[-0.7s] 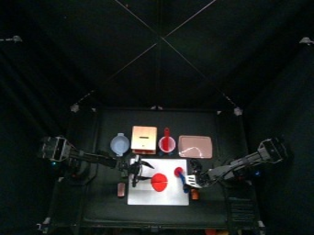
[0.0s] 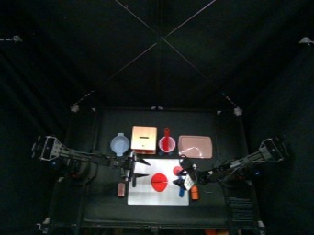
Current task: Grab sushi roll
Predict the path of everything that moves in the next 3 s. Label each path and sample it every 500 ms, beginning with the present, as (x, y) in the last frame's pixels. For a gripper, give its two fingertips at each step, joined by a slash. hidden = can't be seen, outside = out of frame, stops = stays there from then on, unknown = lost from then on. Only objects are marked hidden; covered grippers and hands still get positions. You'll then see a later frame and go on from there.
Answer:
robot's left gripper: (149, 164)/(147, 176) (148, 162)/(146, 174) (148, 161)/(147, 173) (149, 161)/(147, 173) (147, 161)/(145, 173) (144, 160)/(145, 170) (121, 161)/(128, 166)
robot's right gripper: (174, 184)/(177, 175) (175, 180)/(177, 169) (176, 179)/(179, 168) (176, 177)/(178, 167) (171, 172)/(173, 162) (171, 171)/(174, 161) (174, 169)/(177, 160)

